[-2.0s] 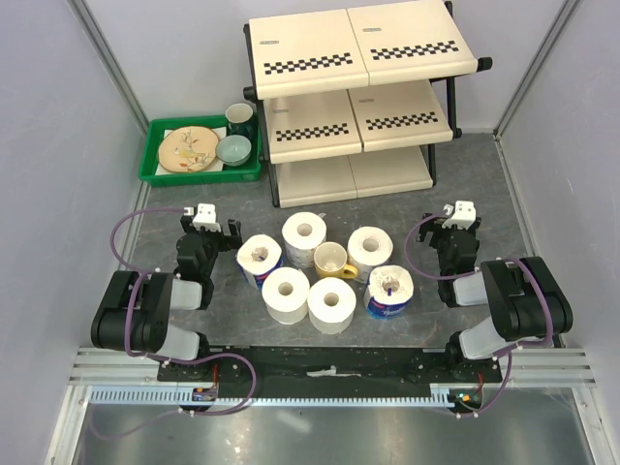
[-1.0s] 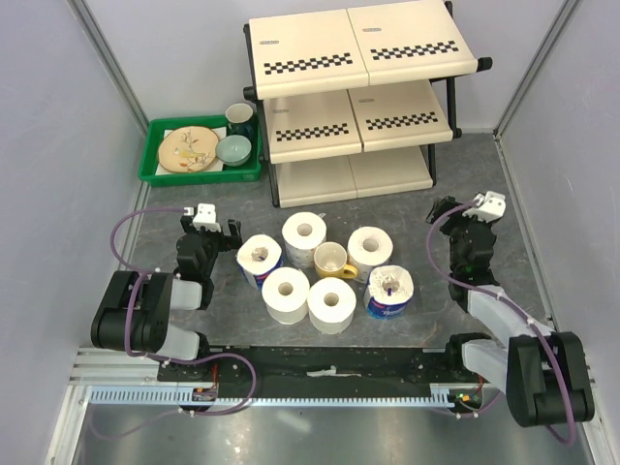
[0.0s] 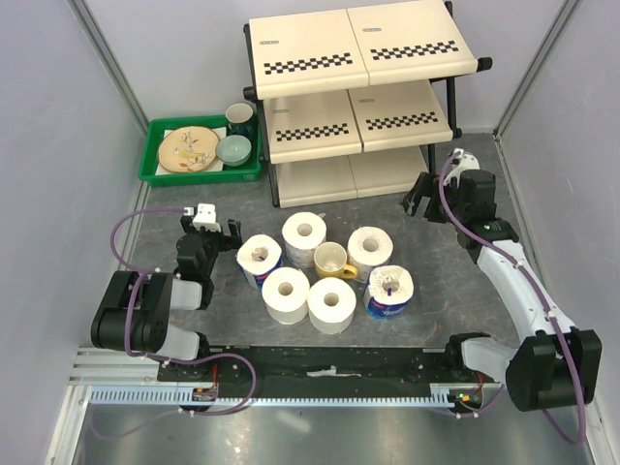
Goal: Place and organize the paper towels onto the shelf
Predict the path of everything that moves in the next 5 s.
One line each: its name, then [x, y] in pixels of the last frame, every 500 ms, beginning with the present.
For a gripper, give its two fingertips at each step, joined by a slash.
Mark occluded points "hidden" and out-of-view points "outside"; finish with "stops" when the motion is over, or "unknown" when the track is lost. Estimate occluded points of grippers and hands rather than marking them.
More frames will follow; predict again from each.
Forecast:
white floral-print paper towel roll: [369, 253] [369, 253] [369, 253] [369, 253] [369, 253] [369, 253] [377, 250] [400, 187] [424, 127] [421, 86] [409, 55]
robot's right gripper: [401, 202]/[429, 206] [376, 232]/[404, 231] [372, 243]/[397, 242] [373, 246]/[395, 245] [375, 245]/[390, 244] [373, 246]/[392, 244] [381, 245]/[394, 244] [410, 181]/[426, 182] [437, 123]/[455, 127] [436, 84]/[454, 88] [422, 51]/[441, 54]

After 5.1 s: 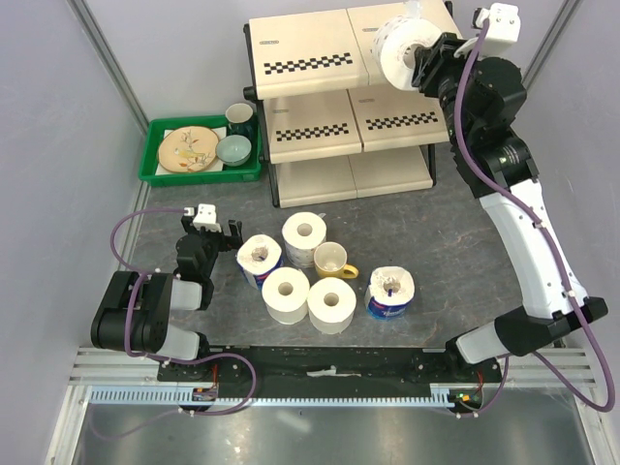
white floral-print paper towel roll: [408, 52] [416, 43] [426, 35] [418, 33] [416, 32] [409, 28] [401, 26] [393, 20] stops
robot's right gripper: [421, 49]/[439, 51] [427, 38]/[446, 41] [442, 31]/[457, 36] [432, 31]/[448, 35] [430, 27]/[448, 33] [425, 14]/[452, 22] [416, 8]/[444, 16] outside/[443, 7] [411, 48]/[442, 53] [357, 167]/[383, 161] [322, 233]/[348, 226]

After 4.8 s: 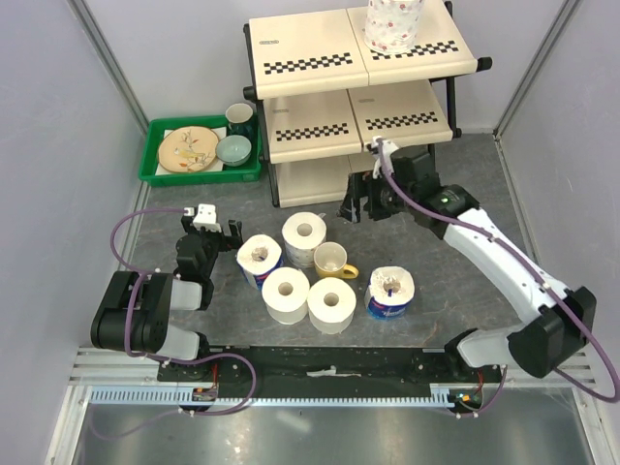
white floral-print paper towel roll: [304, 239] [304, 239] [304, 239] [304, 239] [306, 236] [310, 197] [343, 114] [357, 63] [372, 34] [353, 30] [345, 34]
robot's right gripper: [337, 214]/[363, 208] [317, 239]/[343, 231] [308, 225]/[334, 221] [307, 229]/[329, 225] [314, 226]/[322, 225] [317, 189]/[326, 187] [351, 108]/[363, 106] [377, 47]/[391, 47] [384, 31]/[397, 32] [371, 23]/[383, 24] [360, 31]/[372, 32]

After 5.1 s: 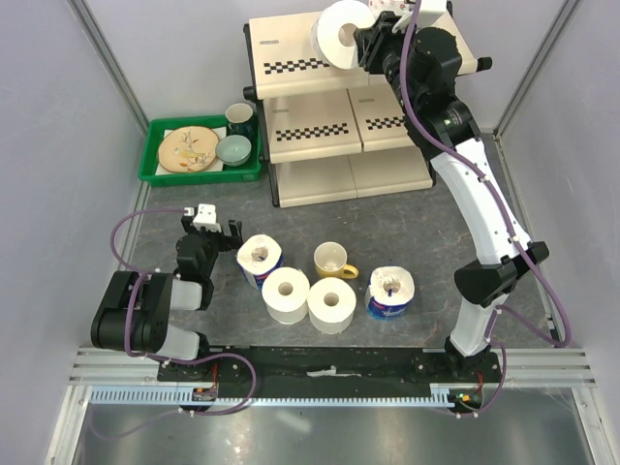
white floral-print paper towel roll: [344, 35] [339, 36] [334, 36] [327, 35] [325, 36] [325, 36] [325, 36] [325, 36] [334, 28] [356, 26] [380, 102]
robot's right gripper: [360, 31]/[372, 31] [356, 27]/[381, 28] [354, 12]/[383, 13] [346, 21]/[375, 22] [347, 48]/[375, 47] [346, 45]/[374, 44] [339, 49]/[364, 48] [348, 44]/[358, 44] [350, 41]/[360, 41] [380, 27]/[391, 27] [402, 107]/[413, 105]

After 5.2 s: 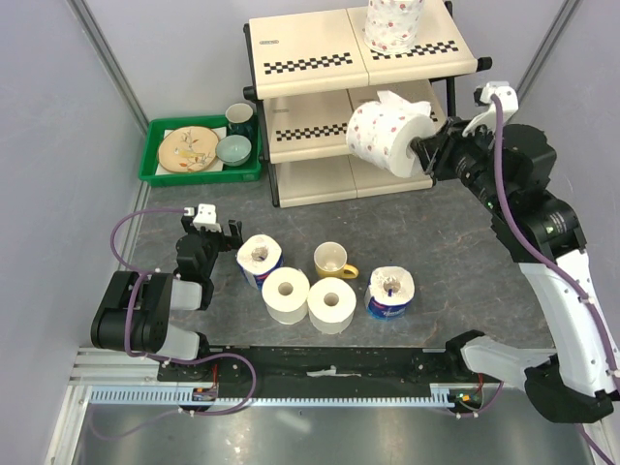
white floral-print paper towel roll: [390, 137] [393, 192] [393, 231] [390, 235] [389, 234] [389, 234] [389, 234] [387, 223] [384, 202] [378, 155] [371, 90]
robot's right gripper: [416, 142]/[427, 141] [412, 194]/[423, 194] [405, 227]/[415, 226] [392, 227]/[418, 225] [399, 228]/[422, 231] [399, 227]/[422, 231] [401, 226]/[419, 229] [405, 226]/[415, 228] [404, 205]/[414, 207] [403, 145]/[414, 144] [398, 75]/[409, 74]

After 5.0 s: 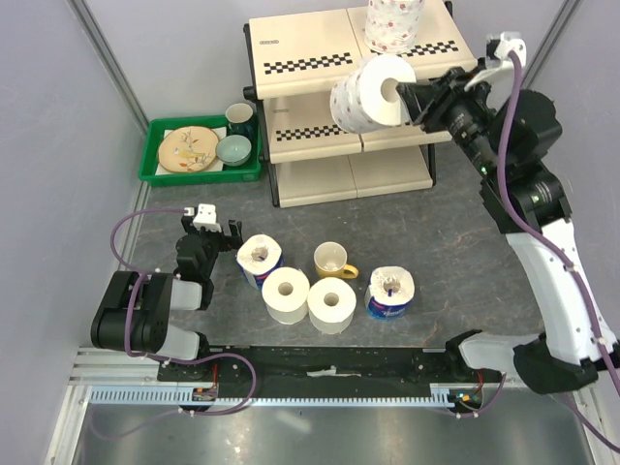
white floral-print paper towel roll: [373, 94] [349, 49] [340, 35] [345, 32] [350, 29] [347, 29] [338, 25] stops
robot's right gripper: [402, 84]/[414, 83] [376, 35]/[387, 35] [362, 21]/[374, 20] [357, 19]/[370, 18] [367, 17]/[380, 17] [364, 8]/[387, 8] [356, 13]/[379, 12] [386, 47]/[419, 46] [369, 184]/[395, 182] [390, 241]/[417, 243] [402, 273]/[426, 277]

